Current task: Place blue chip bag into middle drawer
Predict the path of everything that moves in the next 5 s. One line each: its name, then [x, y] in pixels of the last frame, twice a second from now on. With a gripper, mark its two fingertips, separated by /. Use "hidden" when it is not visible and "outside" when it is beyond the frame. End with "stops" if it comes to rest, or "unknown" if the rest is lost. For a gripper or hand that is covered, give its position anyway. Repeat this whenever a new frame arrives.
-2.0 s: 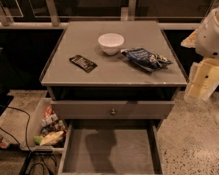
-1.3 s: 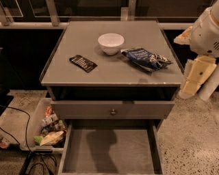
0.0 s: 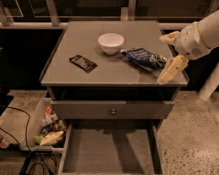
blue chip bag: [146, 59] [146, 59] [146, 59] [146, 59] [146, 59] [145, 58] [142, 57] [140, 56] [140, 55] [145, 57] [154, 59]
robot gripper with yellow fingers: [160, 39]/[159, 83] [161, 43]/[158, 85] [160, 45]/[155, 84] [158, 44]/[152, 81] [154, 42]/[147, 77] [151, 44]/[145, 73] [147, 51]/[143, 67] [145, 53]/[144, 62] [146, 53]/[144, 60] [151, 54]/[150, 62] [163, 57]/[162, 65]

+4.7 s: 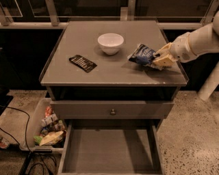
blue chip bag: [148, 57] [157, 61] [161, 66] [163, 72] [155, 89] [145, 111] [139, 118] [131, 123] [124, 130] [121, 134] [120, 136]
robot gripper with yellow fingers: [154, 54]/[153, 62] [167, 58]/[166, 67] [172, 63]/[171, 73] [173, 70]/[172, 79] [166, 88]/[166, 98] [156, 111]/[157, 121] [149, 119]/[149, 129] [139, 124]/[139, 133] [131, 132]/[131, 140] [127, 137]/[126, 144] [126, 138]/[124, 145]

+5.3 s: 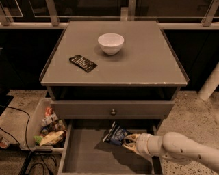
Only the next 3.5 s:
blue chip bag: [119, 136] [117, 136] [116, 138] [116, 139] [116, 140] stops
robot gripper with yellow fingers: [125, 138]/[123, 145] [123, 137]/[121, 144] [121, 139]/[119, 146] [121, 140]/[119, 146] [120, 141]/[119, 147] [120, 141]/[118, 150] [121, 138]/[117, 155] [127, 133]/[117, 163]

